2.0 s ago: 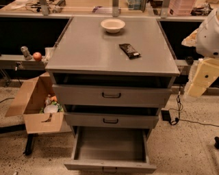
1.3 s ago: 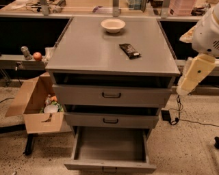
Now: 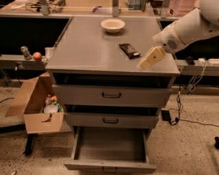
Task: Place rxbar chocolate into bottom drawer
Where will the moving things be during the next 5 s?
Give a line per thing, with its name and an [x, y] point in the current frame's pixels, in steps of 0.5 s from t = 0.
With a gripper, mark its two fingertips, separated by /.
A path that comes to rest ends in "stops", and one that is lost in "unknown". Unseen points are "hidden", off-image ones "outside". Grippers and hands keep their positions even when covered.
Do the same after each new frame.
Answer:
black rxbar chocolate bar: [130, 51] [130, 51] [130, 51] [130, 51] [130, 51] [130, 51] [130, 51] [129, 52] [129, 52] [130, 51] [133, 44]
robot gripper: [139, 68]/[153, 38] [138, 64]/[153, 37] [133, 58]/[151, 37] [127, 54]/[145, 39] [121, 55]/[139, 41] [118, 56]/[135, 42] [118, 56]/[134, 42] [121, 53]/[130, 46] [122, 52]/[127, 48] [123, 50]/[128, 45] [127, 43]/[133, 37]

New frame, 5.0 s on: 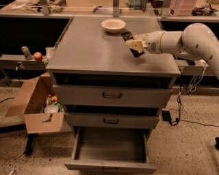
black rxbar chocolate bar: [133, 44] [132, 49] [130, 62] [130, 89] [131, 100] [135, 111] [143, 132] [143, 134] [140, 140] [137, 148] [134, 152]
robot gripper: [127, 43]/[133, 37] [126, 49]/[131, 42] [124, 63]/[128, 54] [125, 92]/[125, 80] [126, 103]/[126, 91] [130, 114]/[129, 103] [138, 136]/[137, 124] [138, 138]/[137, 126] [136, 144]/[135, 133] [132, 151]/[132, 141] [129, 155]/[129, 146]

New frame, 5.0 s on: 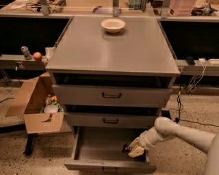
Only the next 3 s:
black rxbar chocolate bar: [134, 152] [132, 150] [129, 147] [128, 145] [126, 142] [124, 141] [124, 143]
robot gripper: [129, 155]/[129, 146] [128, 154]/[128, 145] [125, 150]/[126, 142] [124, 148]/[125, 139] [122, 145]/[124, 137] [121, 143]/[123, 135] [120, 143]/[123, 133]

